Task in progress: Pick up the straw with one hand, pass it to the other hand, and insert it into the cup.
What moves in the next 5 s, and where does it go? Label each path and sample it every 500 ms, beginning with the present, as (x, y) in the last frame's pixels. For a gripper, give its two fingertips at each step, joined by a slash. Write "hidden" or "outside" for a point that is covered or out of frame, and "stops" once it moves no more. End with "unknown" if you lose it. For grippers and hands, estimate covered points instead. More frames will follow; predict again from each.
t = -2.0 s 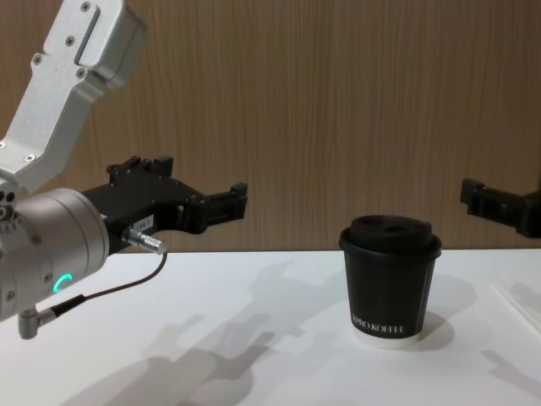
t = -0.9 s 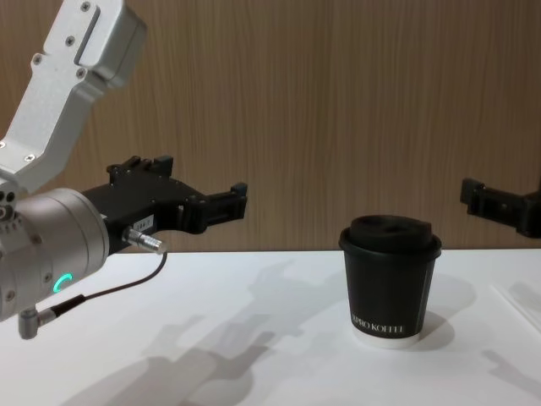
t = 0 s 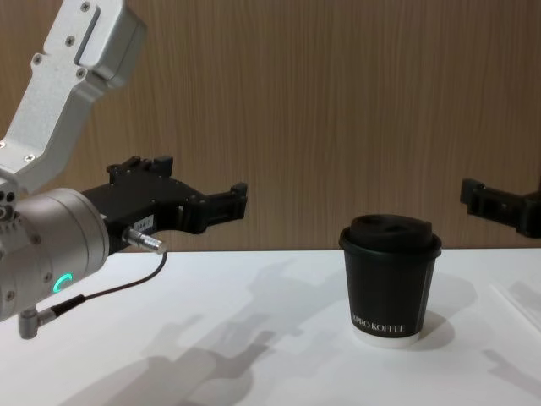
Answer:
right gripper: (467, 192)/(539, 180) (467, 192)/(539, 180) (467, 192)/(539, 180) (478, 208)/(539, 197) (488, 224)/(539, 213) (499, 240)/(539, 230) (513, 278)/(539, 267) (526, 312)/(539, 299) (534, 330)/(539, 316) outside outside

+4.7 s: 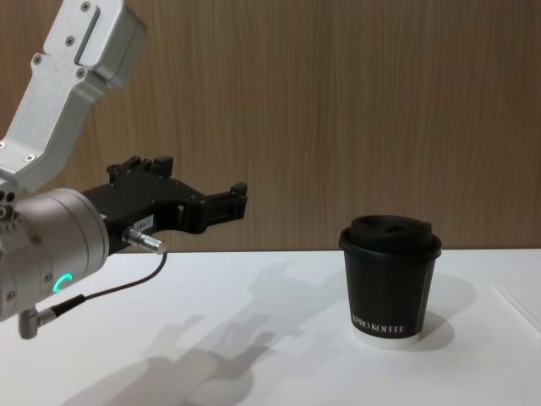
white wrapped straw: (531, 319) (531, 319) (531, 319) (531, 319) (531, 319) (531, 319) (528, 316) (528, 312) (532, 284) (537, 203) (539, 99)

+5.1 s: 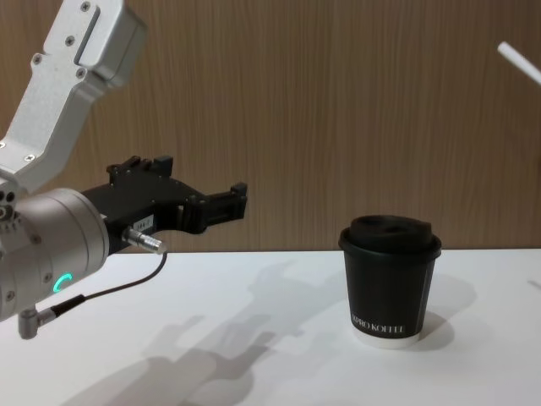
white wrapped straw: (539, 78) (539, 29) hidden hidden hidden hidden (507, 5) (493, 2) (489, 2) stops
left gripper: (166, 167)/(240, 200) (166, 167)/(240, 200) (166, 167)/(240, 200) (166, 167)/(240, 200) (166, 167)/(240, 200) (166, 167)/(240, 200) (166, 167)/(240, 200) (171, 164)/(245, 195) (184, 143)/(258, 162) (199, 97)/(270, 91) (224, 28)/(283, 15)

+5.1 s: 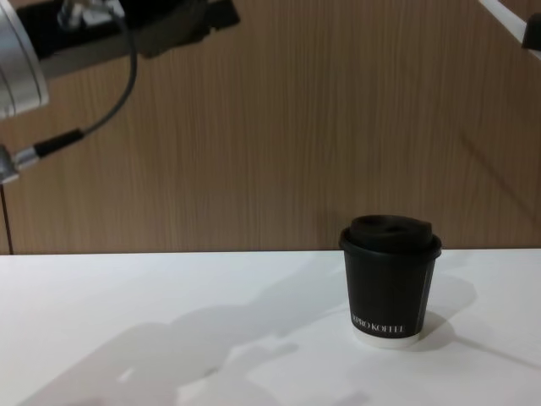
white wrapped straw: (489, 2) (489, 2) (489, 2) (489, 2) (489, 2) (489, 2) (489, 2) (489, 2) (486, 2) (484, 2) (474, 2)
right gripper: (528, 32)/(533, 35) (528, 32)/(533, 35) (528, 32)/(533, 35) (528, 32)/(533, 35) (528, 32)/(533, 35) (528, 32)/(533, 35) (528, 32)/(533, 35) (528, 32)/(533, 35) (528, 32)/(533, 35) (528, 32)/(533, 35) (514, 38)/(538, 37)

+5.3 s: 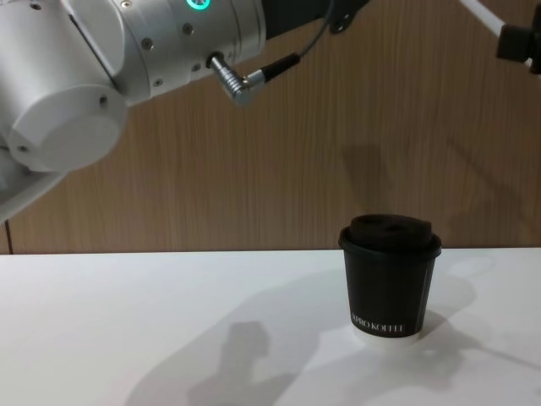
white wrapped straw: (468, 2) (440, 13) (412, 25) (395, 46) (381, 71) (376, 86) (379, 89) (382, 92) (381, 96) (379, 101) (380, 107)
left gripper: outside outside outside (391, 8)/(397, 8) (385, 33)/(391, 32) (381, 55)/(387, 56) (384, 60)/(390, 60) (389, 63)/(395, 64) (387, 68)/(393, 68) (385, 73)/(391, 74) (387, 79)/(393, 80)

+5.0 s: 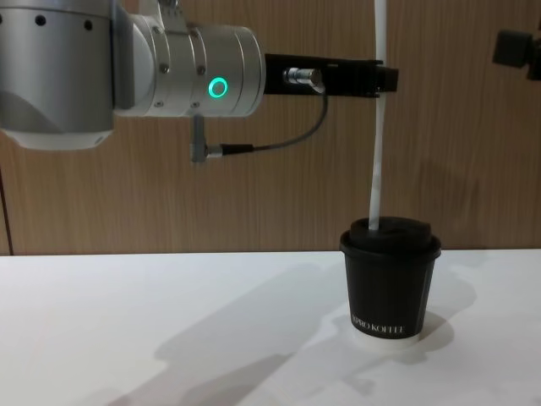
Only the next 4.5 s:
white wrapped straw: (380, 107) (382, 102) (383, 96) (383, 92) (382, 89) (380, 93) (377, 103) (374, 155) (367, 191) (358, 198)
left gripper: (387, 79)/(393, 80) (389, 73)/(394, 74) (390, 67)/(396, 68) (390, 62)/(396, 63) (389, 60)/(395, 60) (387, 63)/(393, 64) (384, 74)/(390, 75) (379, 83)/(393, 85) (367, 87)/(403, 90) (351, 90)/(416, 92)
right gripper: (502, 47)/(539, 42) (502, 47)/(539, 42) (502, 47)/(539, 42) (502, 47)/(539, 42) (502, 47)/(539, 42) (502, 47)/(539, 42) (502, 47)/(539, 42) (502, 47)/(539, 42) (501, 42)/(539, 37) (500, 33)/(539, 29)

